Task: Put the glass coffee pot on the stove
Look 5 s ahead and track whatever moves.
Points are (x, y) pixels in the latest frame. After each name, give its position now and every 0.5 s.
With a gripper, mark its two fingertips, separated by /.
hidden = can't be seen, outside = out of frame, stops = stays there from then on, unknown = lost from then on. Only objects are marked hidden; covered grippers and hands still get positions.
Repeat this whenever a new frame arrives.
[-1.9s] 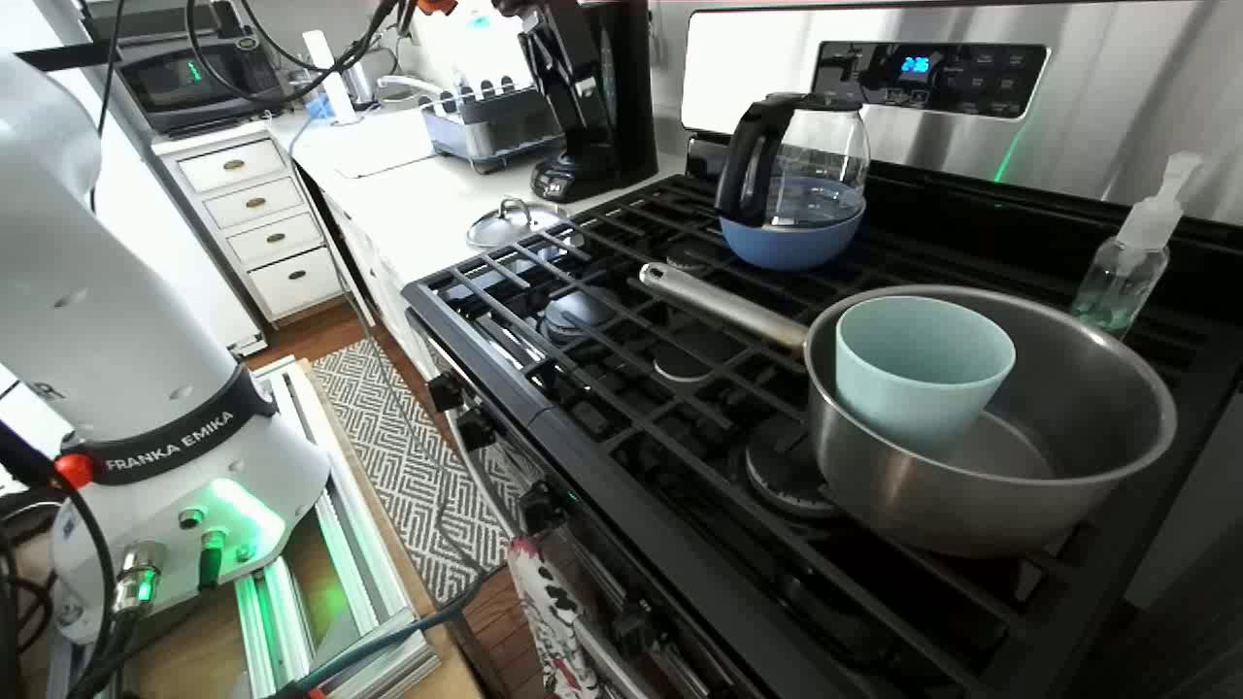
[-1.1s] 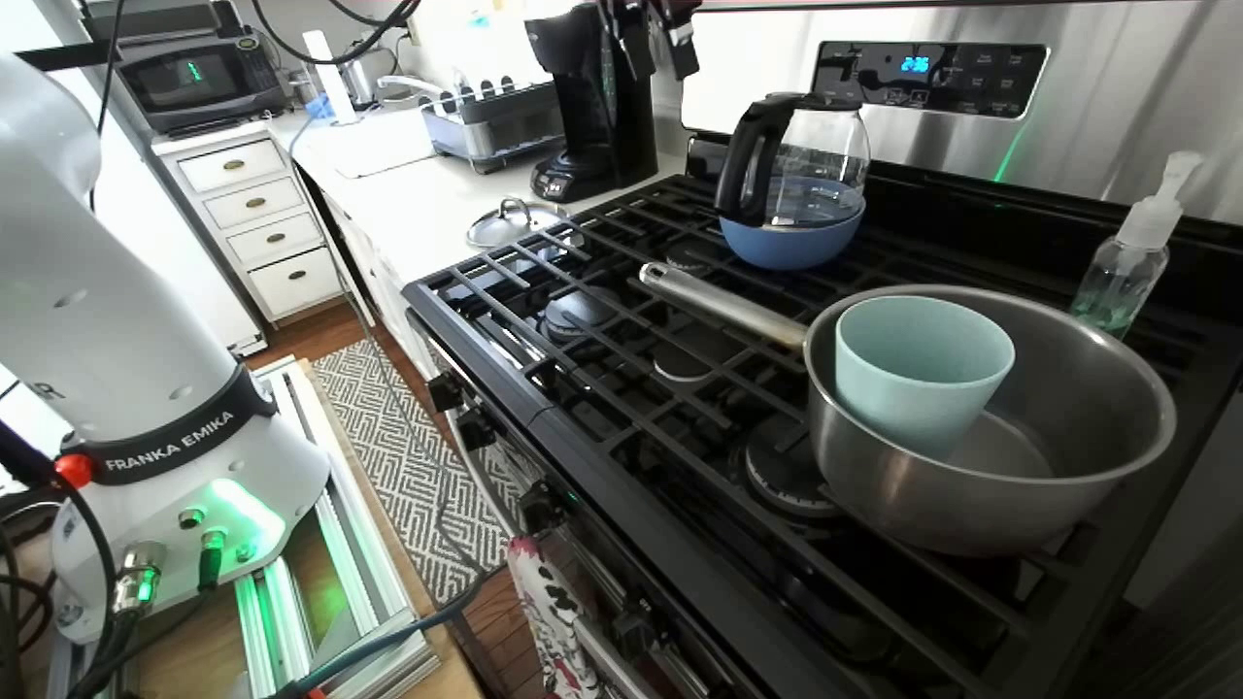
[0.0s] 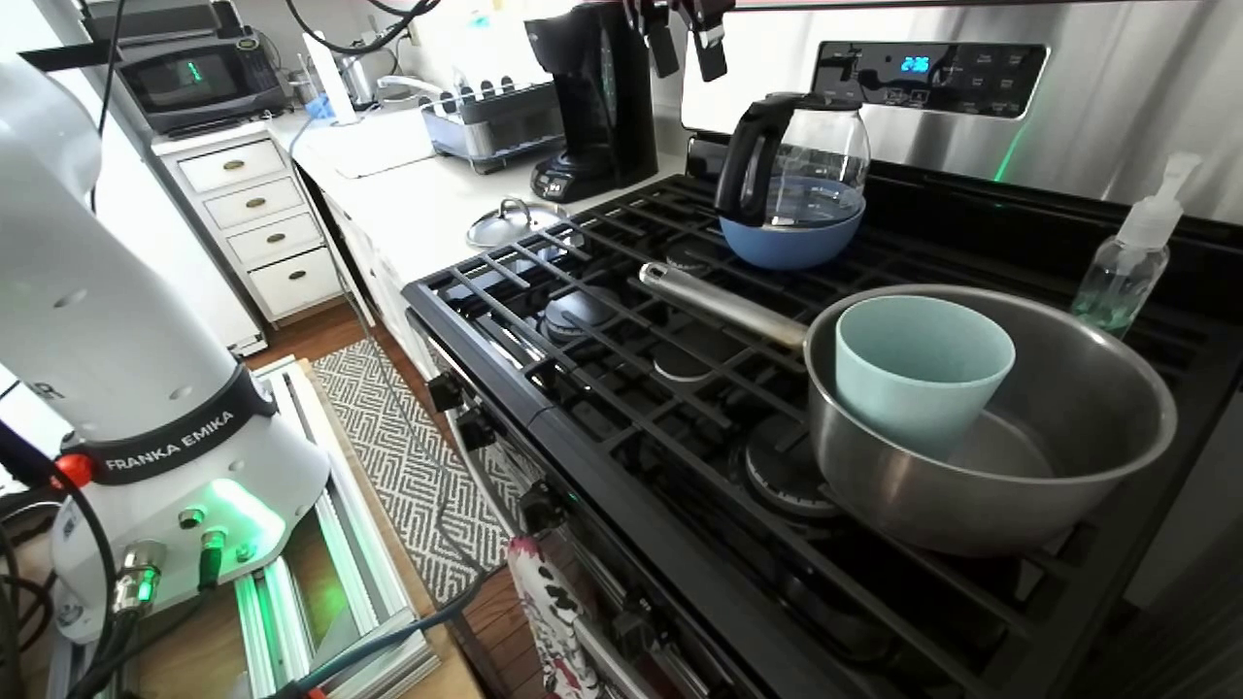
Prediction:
gripper: (716, 78)/(673, 76) (716, 79)/(673, 77) (719, 80)/(675, 77) (752, 95)/(700, 92) (778, 111)/(719, 105) (787, 120)/(732, 112) (777, 129)/(751, 125) (776, 125)/(755, 122) (783, 90)/(760, 89) (776, 100)/(753, 98) (766, 136)/(725, 130)

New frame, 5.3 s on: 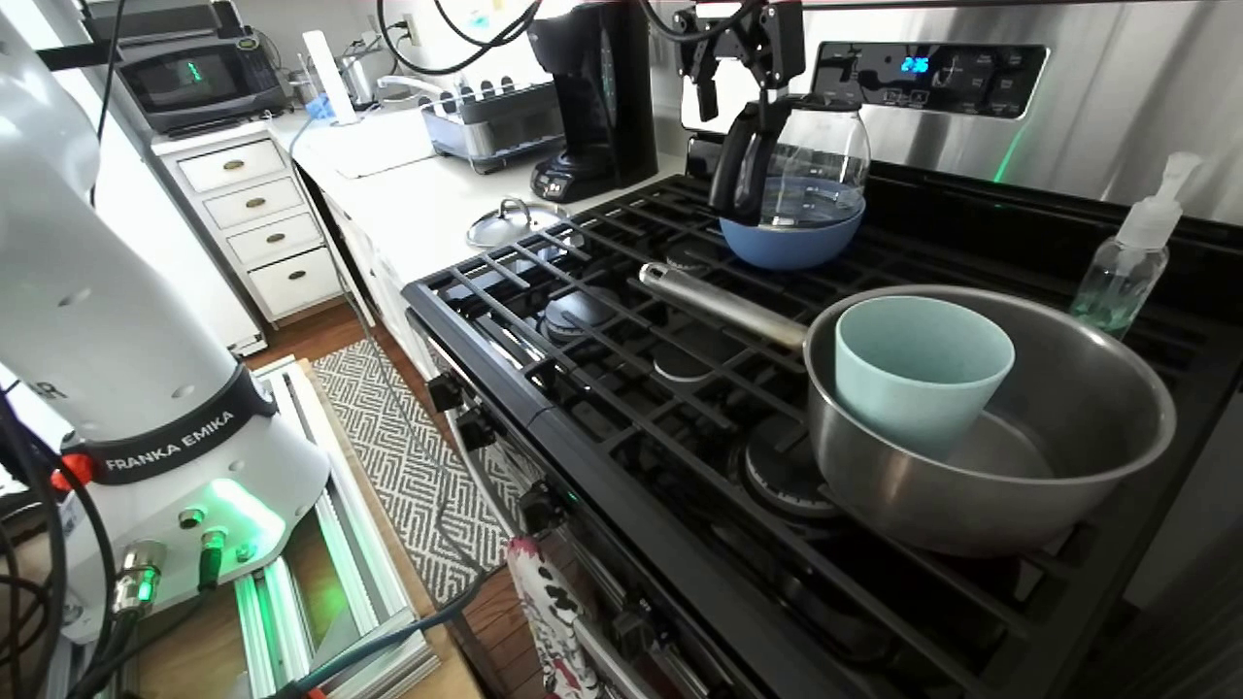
glass coffee pot: (794, 163) (794, 163) (794, 163) (796, 164) (798, 163) (798, 154) (789, 129) (770, 108) (725, 104) (678, 101) (645, 115)
gripper: (770, 130)/(714, 123) (762, 98)/(705, 93) (770, 128)/(724, 120) (769, 145)/(743, 139) (768, 142)/(750, 138) (773, 126)/(754, 122) (765, 108)/(746, 105) (741, 87)/(720, 85) (690, 80)/(669, 81) (647, 80)/(627, 83) (618, 89)/(598, 94)

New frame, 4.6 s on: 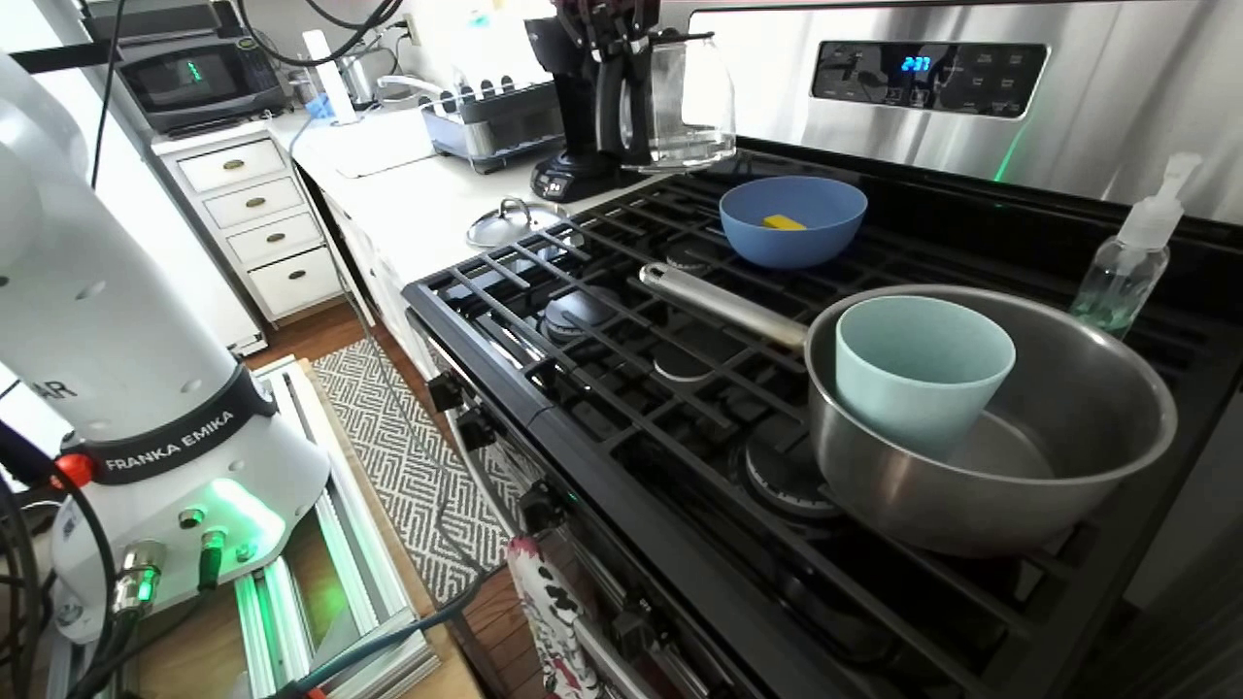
glass coffee pot: (668, 101) (639, 119) (620, 136) (604, 152) (600, 161) (602, 167) (610, 169) (618, 171) (620, 175) stops
gripper: (641, 79)/(621, 83) (613, 93)/(593, 98) (592, 117)/(573, 121) (582, 132)/(563, 137) (580, 142)/(560, 145) (584, 152)/(564, 153) (593, 153)/(574, 154) (599, 160)/(580, 161) (602, 163)/(582, 163) (615, 158)/(572, 159) (623, 129)/(567, 133)

